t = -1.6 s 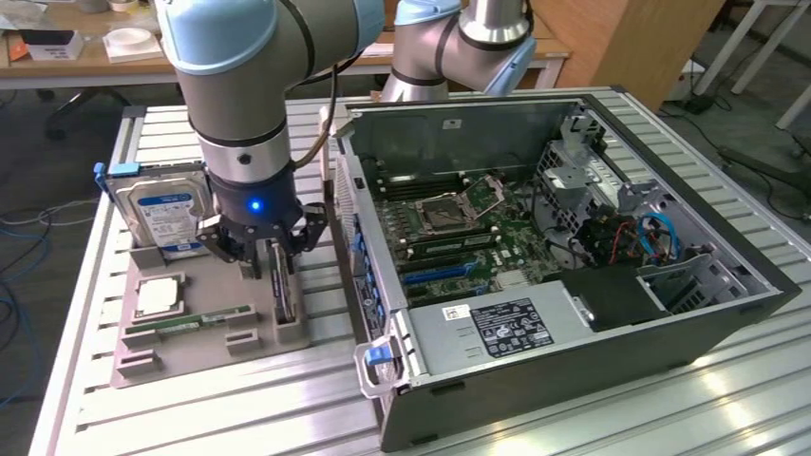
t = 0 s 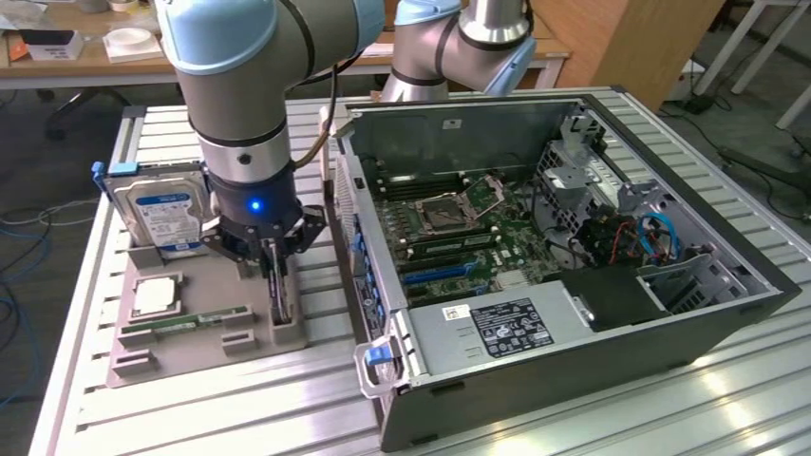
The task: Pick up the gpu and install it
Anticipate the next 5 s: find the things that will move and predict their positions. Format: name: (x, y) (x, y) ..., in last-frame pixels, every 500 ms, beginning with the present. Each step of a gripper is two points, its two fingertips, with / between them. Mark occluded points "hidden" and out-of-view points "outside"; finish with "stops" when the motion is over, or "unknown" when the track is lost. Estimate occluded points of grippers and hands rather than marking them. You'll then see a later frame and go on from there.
graphics card: (278, 281) (278, 281) (278, 281) (278, 280) (278, 280) (277, 277) (276, 274) (275, 271) (275, 268) stops
gripper: (283, 272)/(268, 274) (283, 272)/(269, 274) (283, 272)/(269, 274) (283, 272)/(269, 274) (282, 271)/(269, 273) (282, 268)/(268, 270) (282, 267)/(268, 269) (281, 263)/(267, 265) (281, 261)/(266, 263) stops

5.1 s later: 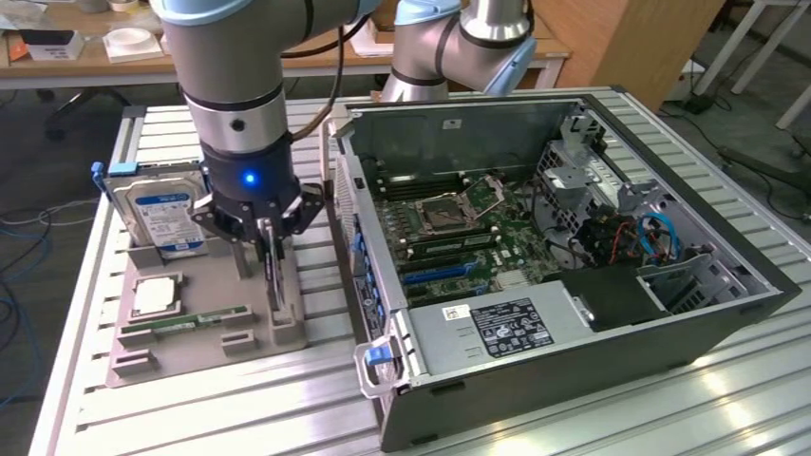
graphics card: (272, 262) (272, 259) (271, 257) (270, 253) (269, 249) (268, 245) (267, 242) (266, 238) (265, 234) (264, 231) (264, 227)
gripper: (279, 255)/(265, 257) (279, 252)/(264, 254) (278, 250)/(264, 252) (278, 246)/(263, 248) (277, 242)/(262, 244) (276, 238)/(261, 240) (276, 235)/(261, 237) (275, 231)/(260, 233) (274, 228)/(259, 230) (274, 225)/(258, 227) (273, 222)/(258, 223)

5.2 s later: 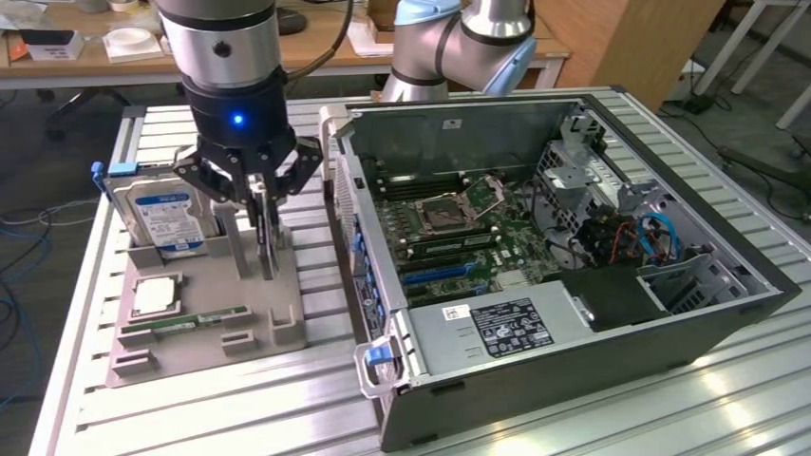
graphics card: (264, 225) (262, 222) (261, 218) (260, 214) (258, 209) (257, 204) (255, 197) (249, 178) (247, 170) (246, 164) (244, 158)
gripper: (273, 220)/(257, 222) (272, 217)/(257, 218) (272, 213)/(256, 215) (271, 210)/(255, 212) (271, 206)/(254, 208) (269, 201)/(253, 203) (267, 195)/(250, 196) (259, 176)/(241, 177) (258, 171)/(240, 173) (256, 166)/(238, 167) (254, 160)/(236, 161)

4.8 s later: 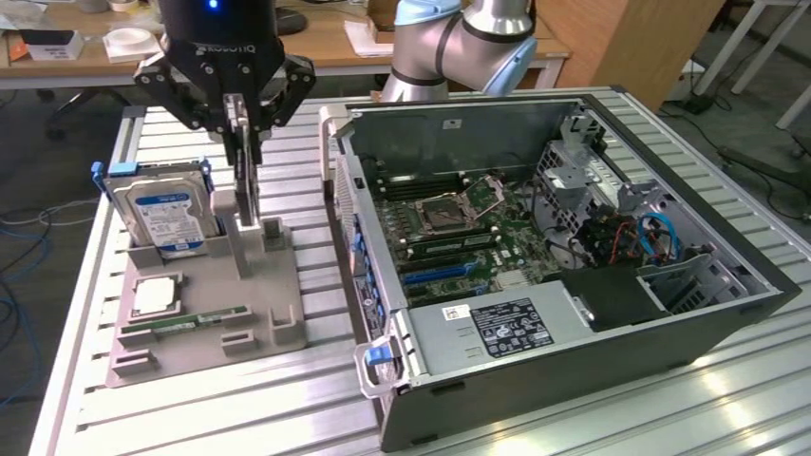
graphics card: (245, 160) (243, 155) (241, 150) (239, 144) (238, 139) (238, 137) (241, 136) (253, 136) (262, 136) (269, 136) (273, 137)
gripper: (255, 162)/(237, 163) (254, 157)/(235, 158) (252, 151)/(233, 152) (251, 146)/(232, 147) (250, 141)/(230, 142) (249, 139)/(230, 140) (252, 139)/(232, 140) (263, 138)/(243, 139) (272, 137)/(253, 138) (279, 139)/(260, 139) (284, 140)/(266, 141)

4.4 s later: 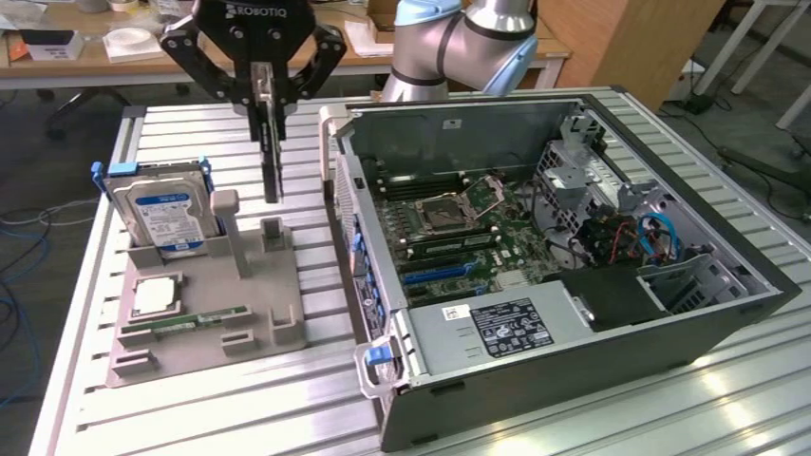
graphics card: (269, 136) (272, 136) (275, 137) (279, 138) (282, 139) (283, 139) (285, 139) (289, 139) (296, 139) (303, 138) (312, 138)
gripper: (278, 138)/(259, 139) (283, 140)/(265, 141) (288, 142)/(269, 142) (290, 145)/(271, 146) (291, 146)/(272, 147) (292, 146)/(273, 147) (294, 146)/(275, 147) (296, 146)/(277, 147) (304, 145)/(285, 147) (308, 145)/(290, 146) (316, 145)/(298, 146)

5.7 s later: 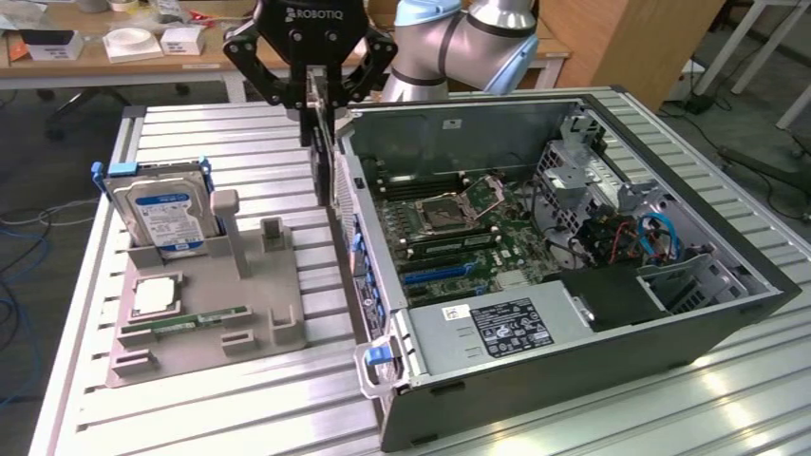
graphics card: (322, 138) (326, 138) (330, 138) (334, 138) (339, 137) (343, 137) (349, 137) (354, 137) (359, 137) stops
gripper: (326, 144)/(308, 145) (329, 143)/(311, 144) (333, 143)/(315, 144) (337, 143)/(319, 144) (341, 142)/(323, 143) (346, 142)/(328, 143) (351, 141)/(334, 142) (356, 141)/(338, 142) (360, 141)/(343, 142) stops

